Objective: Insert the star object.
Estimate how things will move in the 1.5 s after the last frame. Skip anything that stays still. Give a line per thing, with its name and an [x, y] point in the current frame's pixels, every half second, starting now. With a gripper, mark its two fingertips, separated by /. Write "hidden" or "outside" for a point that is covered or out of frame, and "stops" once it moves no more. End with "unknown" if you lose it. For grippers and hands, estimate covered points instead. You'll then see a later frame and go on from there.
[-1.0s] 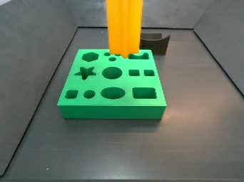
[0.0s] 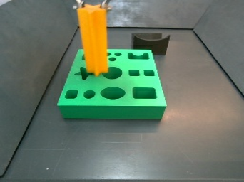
orange star peg: [95, 41] [81, 42] [78, 43] [81, 51]
robot gripper: [82, 11]/[104, 12] [68, 13]/[88, 13] [65, 14]/[86, 14] [68, 22]/[88, 22]

